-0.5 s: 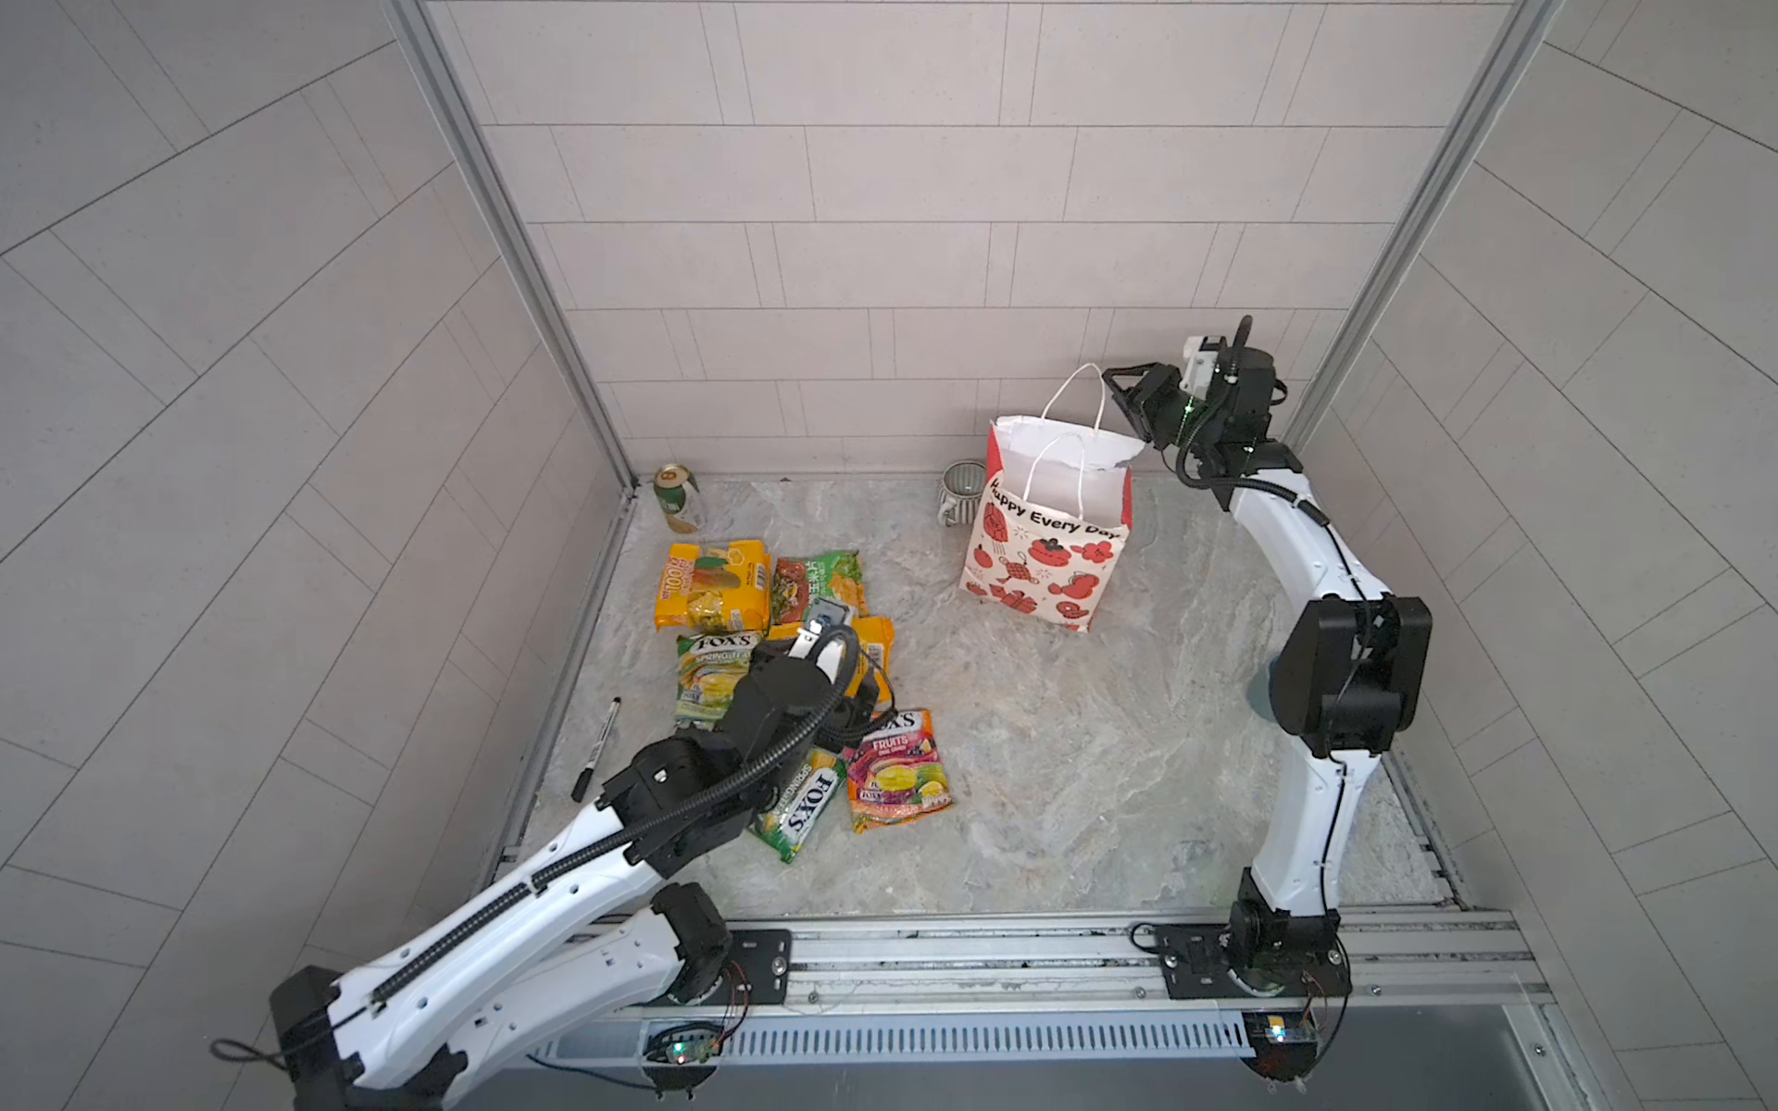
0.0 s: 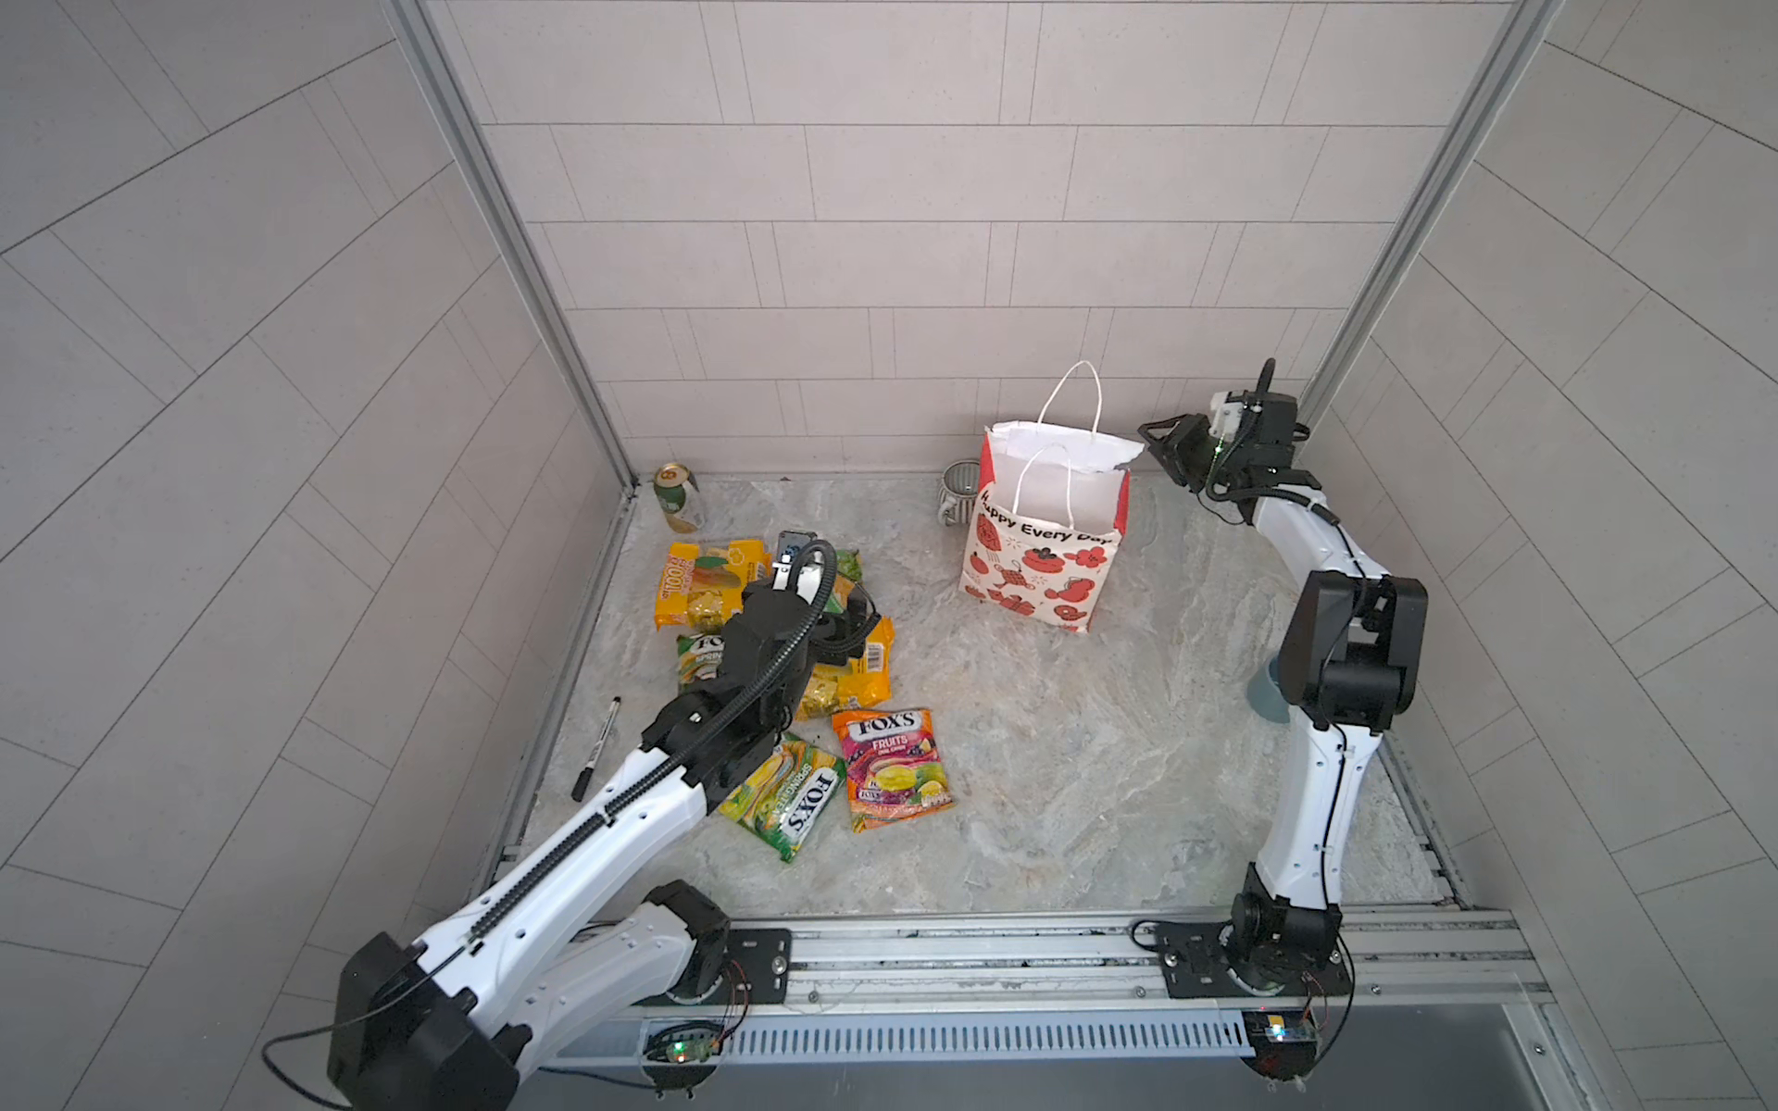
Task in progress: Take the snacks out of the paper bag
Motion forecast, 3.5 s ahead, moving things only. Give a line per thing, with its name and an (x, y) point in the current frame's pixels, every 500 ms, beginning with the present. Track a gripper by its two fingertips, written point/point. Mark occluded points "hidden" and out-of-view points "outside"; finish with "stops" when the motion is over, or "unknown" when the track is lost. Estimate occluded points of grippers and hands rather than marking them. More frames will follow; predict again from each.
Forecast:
red and white paper bag: (1047, 522) (1021, 532) (994, 542) stops
left gripper: (847, 594)/(870, 619) (816, 586)/(844, 605) (784, 577)/(819, 592) (704, 603)/(749, 604) (652, 645)/(698, 636) (652, 648)/(708, 639) (674, 632)/(747, 627) (678, 630)/(750, 625)
right gripper: (1139, 428)/(1150, 444) (1102, 492)/(1108, 509) (1066, 557)/(1067, 573) (1105, 545)/(1107, 568) (1148, 577)/(1166, 593) (1163, 612)/(1201, 619) (1165, 630)/(1218, 630) (1159, 642)/(1211, 642)

